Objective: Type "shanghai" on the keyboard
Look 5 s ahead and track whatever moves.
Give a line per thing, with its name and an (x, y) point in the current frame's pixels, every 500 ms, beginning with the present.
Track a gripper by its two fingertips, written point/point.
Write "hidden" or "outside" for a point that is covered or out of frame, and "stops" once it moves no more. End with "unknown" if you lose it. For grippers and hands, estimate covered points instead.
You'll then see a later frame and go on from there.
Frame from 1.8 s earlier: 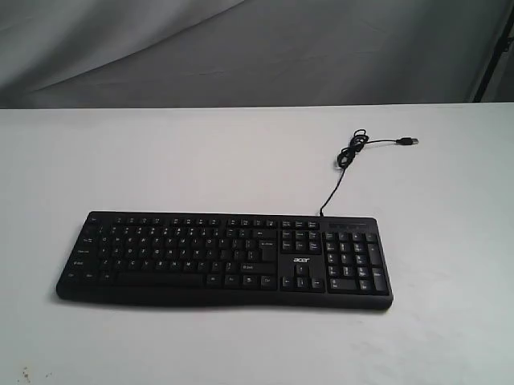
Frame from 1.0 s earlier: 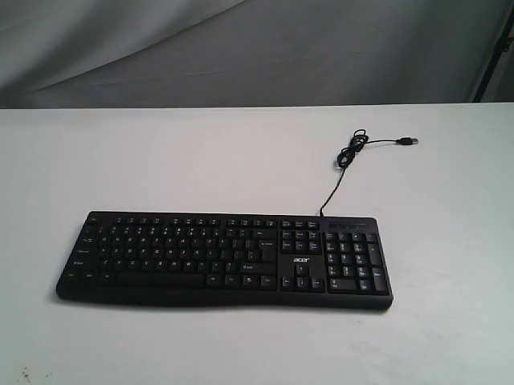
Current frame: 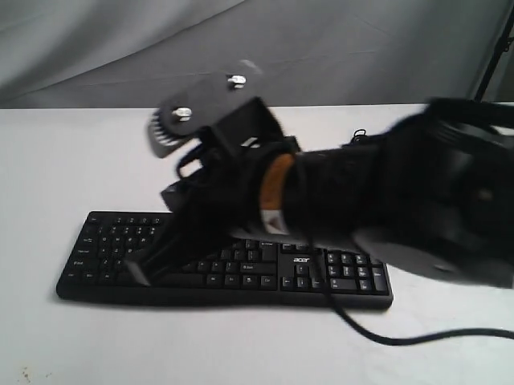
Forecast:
robot's right gripper: (162, 198)/(162, 198) (109, 253)/(109, 253) (95, 230)/(95, 230) (93, 238)/(93, 238) (102, 243)/(102, 243) (110, 251)/(110, 251) (107, 246)/(107, 246) (106, 245)/(106, 245) (108, 248)/(108, 248) (146, 239)/(146, 239) (159, 240)/(159, 240)

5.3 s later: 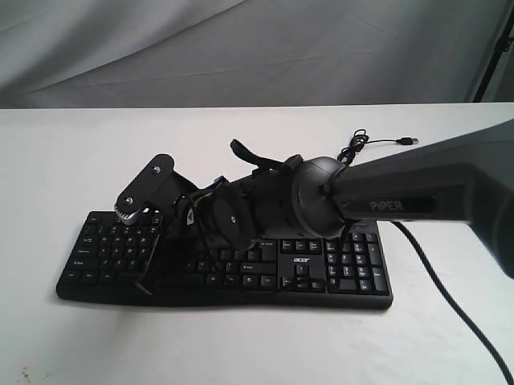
robot's right gripper: (162, 239)/(162, 239) (168, 248)/(168, 248) (166, 242)/(166, 242) (166, 245)/(166, 245) (84, 246)/(84, 246) (91, 242)/(91, 242) (96, 250)/(96, 250) (111, 240)/(111, 240) (167, 252)/(167, 252) (171, 253)/(171, 253) (173, 256)/(173, 256)

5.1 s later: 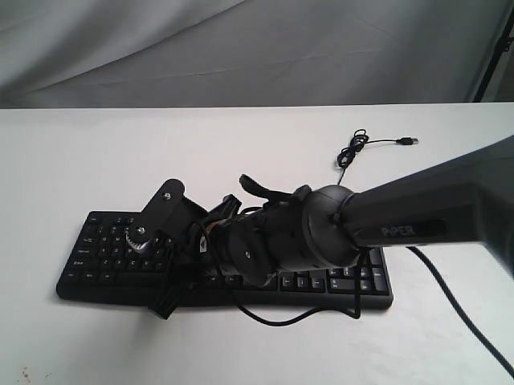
robot's right gripper: (173, 256)/(173, 256) (167, 259)/(167, 259) (166, 260)/(166, 260) (168, 262)/(168, 262) (146, 240)/(146, 240) (150, 247)/(150, 247) (152, 249)/(152, 249) (153, 242)/(153, 242) (159, 245)/(159, 245) (159, 240)/(159, 240) (162, 243)/(162, 243)

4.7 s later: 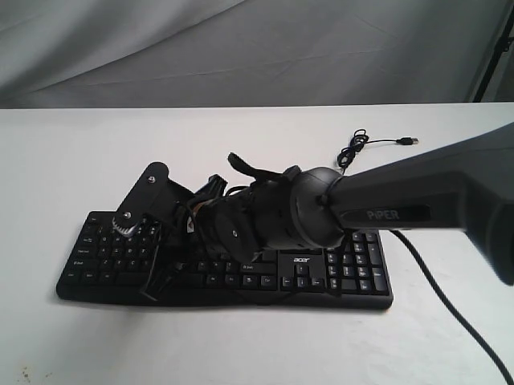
robot's right gripper: (160, 239)/(160, 239) (164, 247)/(164, 247) (165, 250)/(165, 250) (134, 230)/(134, 230) (93, 248)/(93, 248) (94, 249)/(94, 249) (124, 243)/(124, 243) (187, 233)/(187, 233) (195, 238)/(195, 238) (193, 237)/(193, 237) (187, 236)/(187, 236)

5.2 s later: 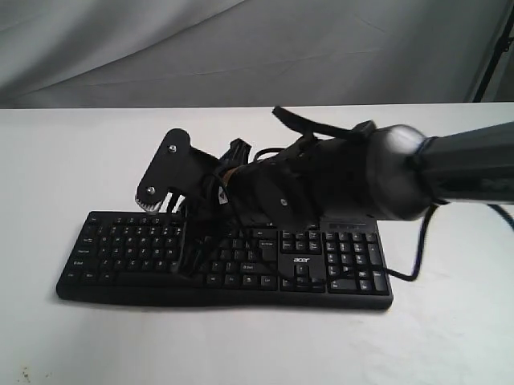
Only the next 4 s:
robot's right gripper: (183, 212)/(183, 212) (217, 245)/(217, 245) (229, 244)/(229, 244) (311, 260)/(311, 260) (497, 213)/(497, 213) outside outside outside outside

